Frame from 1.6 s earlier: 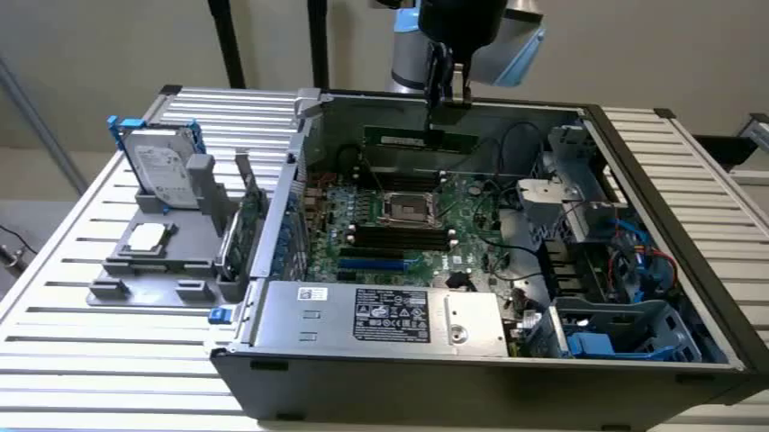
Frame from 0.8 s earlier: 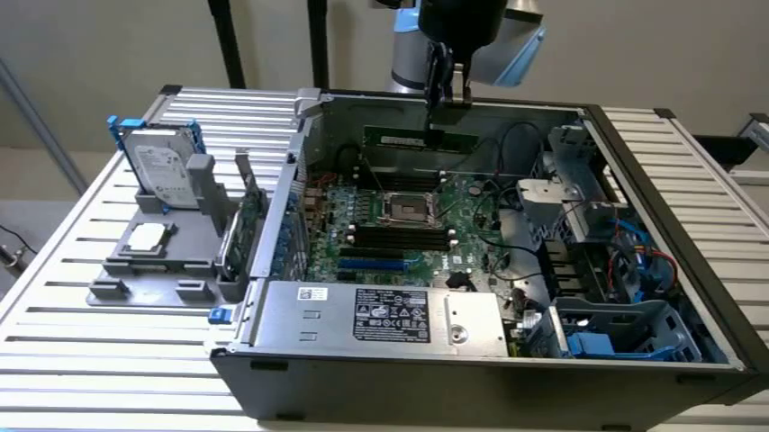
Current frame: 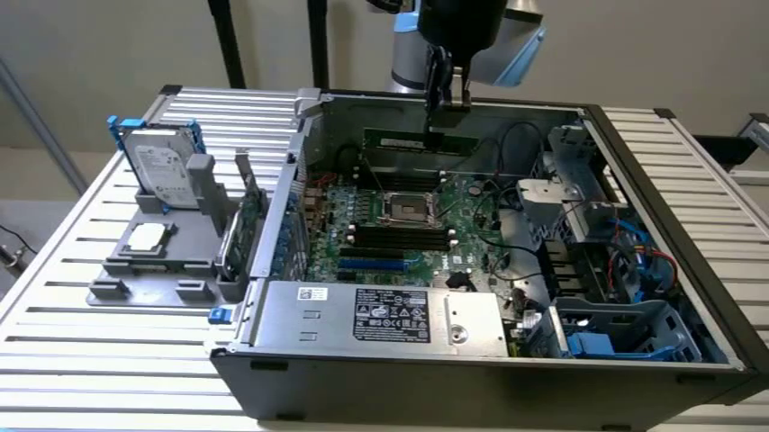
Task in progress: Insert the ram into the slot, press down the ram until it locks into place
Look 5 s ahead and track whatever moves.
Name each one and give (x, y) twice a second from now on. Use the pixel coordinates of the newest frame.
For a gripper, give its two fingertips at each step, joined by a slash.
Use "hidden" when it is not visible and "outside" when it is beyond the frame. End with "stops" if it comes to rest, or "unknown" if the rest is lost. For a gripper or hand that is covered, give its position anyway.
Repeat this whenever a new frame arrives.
green RAM stick: (421, 143) (417, 150) (414, 157) (411, 164) (408, 171) (407, 178) (407, 185) (407, 190) (407, 196) (407, 200) (406, 205)
black robot gripper: (433, 142)/(434, 137) (429, 149)/(431, 144) (426, 156)/(427, 151) (423, 163)/(424, 158) (420, 170)/(421, 165) (419, 177)/(421, 172) (419, 184)/(420, 179) (418, 189)/(419, 184) (417, 194)/(418, 190) (416, 200)/(417, 195) (416, 205)/(417, 200)

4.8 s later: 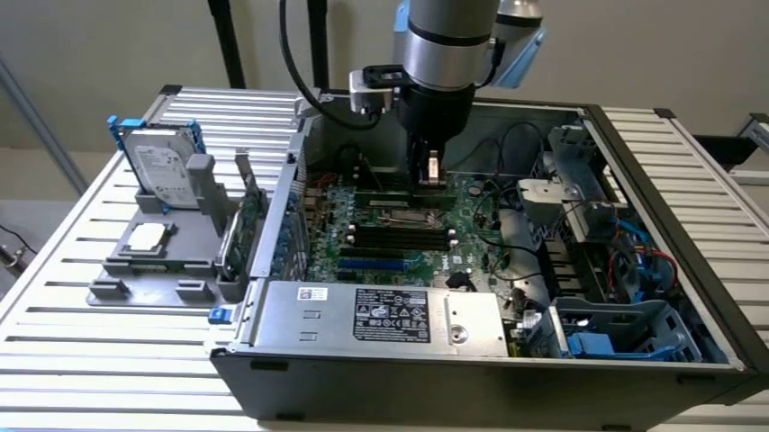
green RAM stick: (406, 203) (405, 208) (405, 214) (404, 220) (404, 223) (404, 227) stops
black robot gripper: (416, 203)/(417, 198) (415, 208)/(417, 204) (415, 214)/(416, 209) (415, 220)/(416, 215) (415, 223)/(416, 218) (415, 226)/(416, 221) stops

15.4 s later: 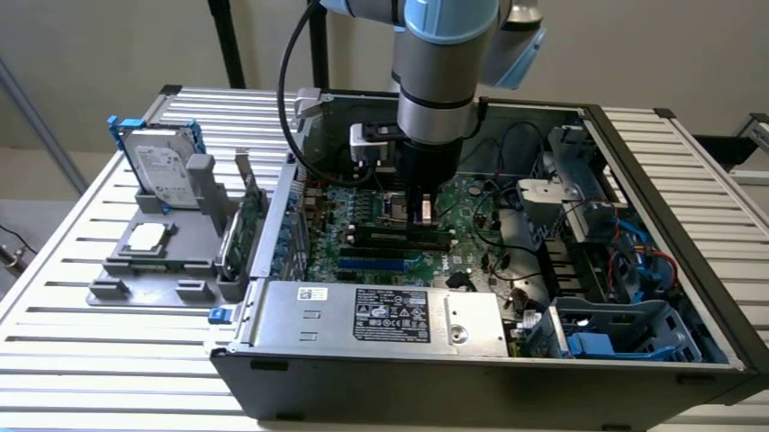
black robot gripper: (411, 238)/(412, 233) (412, 238)/(413, 228) (412, 235)/(413, 223) (411, 229)/(412, 218) (410, 225)/(411, 214) (409, 225)/(410, 216) (409, 226)/(410, 218) (408, 227)/(409, 221) (407, 228)/(409, 223) stops

